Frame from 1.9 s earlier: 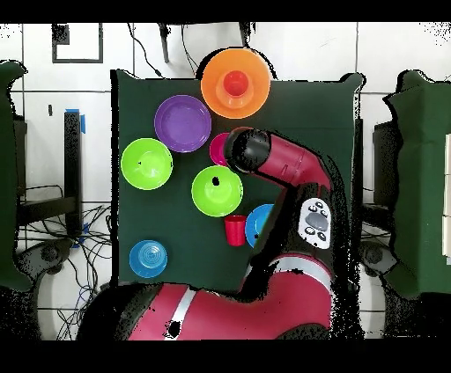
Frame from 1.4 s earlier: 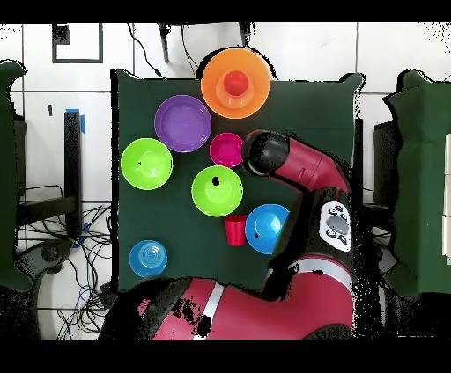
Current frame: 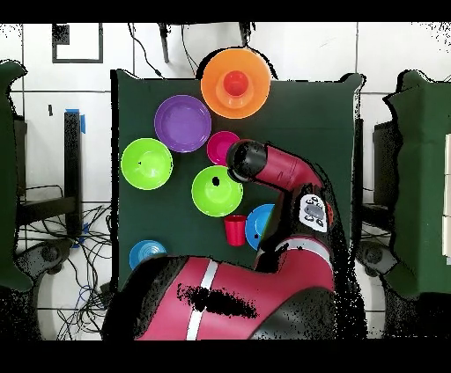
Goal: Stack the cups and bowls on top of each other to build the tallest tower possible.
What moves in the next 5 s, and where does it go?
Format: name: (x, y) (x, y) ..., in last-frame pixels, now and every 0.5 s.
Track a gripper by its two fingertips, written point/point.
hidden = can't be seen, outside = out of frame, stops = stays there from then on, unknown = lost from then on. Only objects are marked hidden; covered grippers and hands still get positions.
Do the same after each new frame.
pink cup: (223, 148) (223, 148) (223, 148) (223, 148) (223, 148) (223, 148) (223, 148) (223, 148) (225, 150) (233, 158) (233, 157)
gripper: (245, 157)/(256, 163) (245, 157)/(256, 163) (245, 157)/(256, 163) (245, 156)/(256, 162) (246, 152)/(258, 159) (246, 147)/(257, 154) (239, 145)/(251, 152) (237, 146)/(249, 153) (235, 155)/(247, 161) (234, 161)/(245, 167) (237, 159)/(245, 163)

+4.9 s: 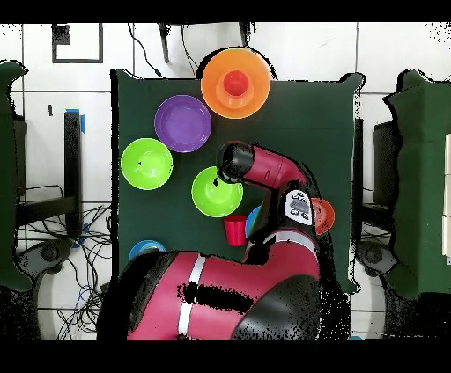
pink cup: (233, 158) (230, 156) (230, 153) (228, 148) (230, 143) (230, 142) (230, 143) (228, 145) (228, 134) (229, 114) (229, 107)
gripper: (235, 159)/(245, 164) (239, 158)/(244, 160) (239, 157)/(245, 159) (242, 154)/(243, 154) (244, 150)/(244, 150) (245, 149)/(245, 149) (244, 149)/(244, 149) (242, 150)/(242, 150) (244, 135)/(244, 135) (245, 118)/(245, 118) (246, 110)/(246, 110)

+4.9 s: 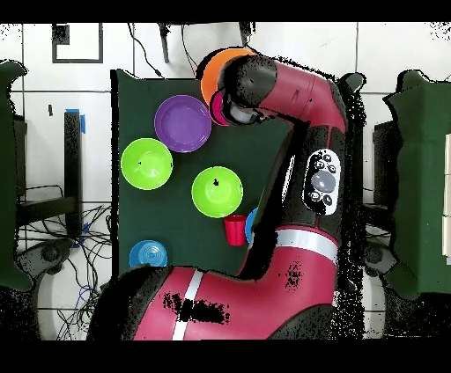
pink cup: (229, 108) (229, 105) (228, 107) (229, 102) (229, 101) (229, 100) (227, 99) (231, 87) (235, 82) stops
gripper: (246, 111)/(246, 111) (246, 109)/(246, 109) (245, 112)/(245, 112) (246, 103)/(246, 103) (245, 104)/(245, 104) (246, 104)/(246, 104) (244, 105)/(244, 105) (248, 91)/(248, 91) (252, 86)/(252, 86) stops

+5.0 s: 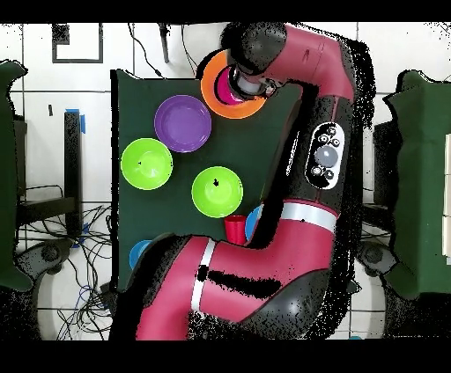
pink cup: (236, 84) (237, 78) (236, 77) (235, 77) (234, 77) (233, 78) (230, 78) (226, 76) (224, 73) (226, 71) (235, 69)
gripper: (252, 90)/(252, 90) (254, 82)/(254, 82) (253, 81)/(253, 81) (253, 80)/(253, 80) (250, 80)/(250, 80) (250, 82)/(250, 82) (245, 81)/(245, 81) (241, 79)/(241, 79) (240, 77)/(240, 77) (241, 74)/(241, 74) (252, 73)/(252, 73)

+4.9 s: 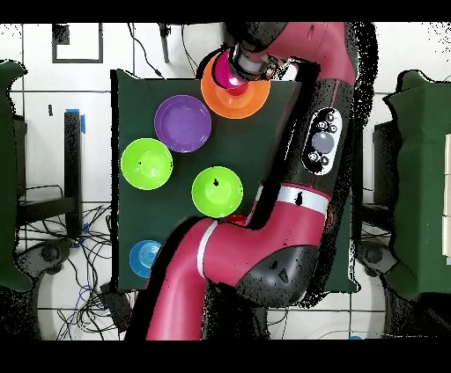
pink cup: (234, 69) (238, 70) (230, 71) (229, 66) (237, 58) (241, 56) (240, 57) (237, 59) (233, 63) (230, 67) (234, 67)
gripper: (250, 73)/(250, 73) (256, 74)/(256, 74) (245, 76)/(245, 76) (244, 73)/(244, 73) (254, 64)/(254, 64) (258, 62)/(258, 62) (256, 63)/(256, 63) (255, 64)/(255, 64) (250, 68)/(250, 68) (246, 71)/(246, 71) (251, 72)/(251, 72)

